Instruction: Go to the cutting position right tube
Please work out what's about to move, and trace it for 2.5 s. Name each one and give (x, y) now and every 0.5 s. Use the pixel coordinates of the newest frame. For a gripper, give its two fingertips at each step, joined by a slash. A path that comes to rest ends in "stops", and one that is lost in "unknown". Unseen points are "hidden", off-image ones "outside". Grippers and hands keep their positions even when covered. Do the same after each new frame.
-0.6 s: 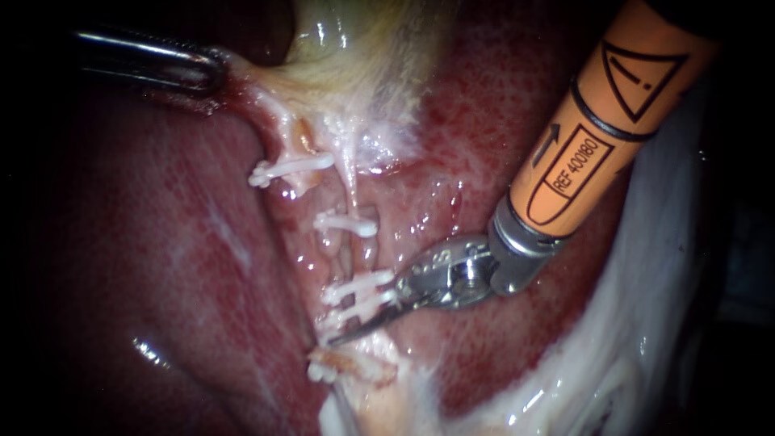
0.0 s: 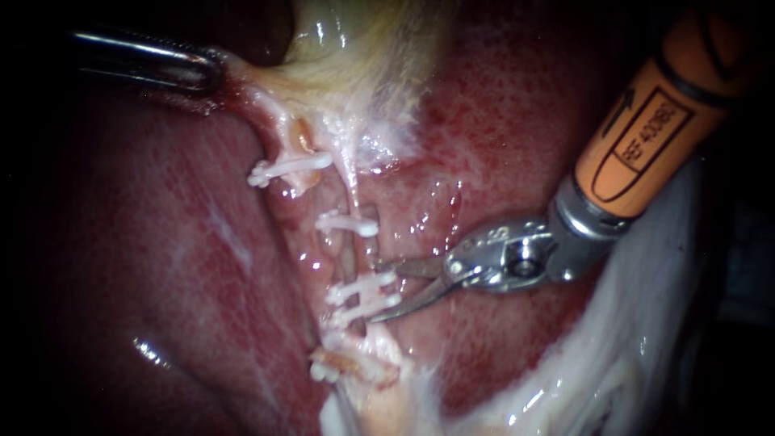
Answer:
thin tube with three white clips: (362, 258) (361, 257) (351, 260) stops
right gripper: (367, 321)/(374, 265) (362, 298)/(368, 248) (328, 299)/(325, 253) (294, 299)/(281, 258) (282, 296)/(268, 254) (281, 298)/(264, 257)

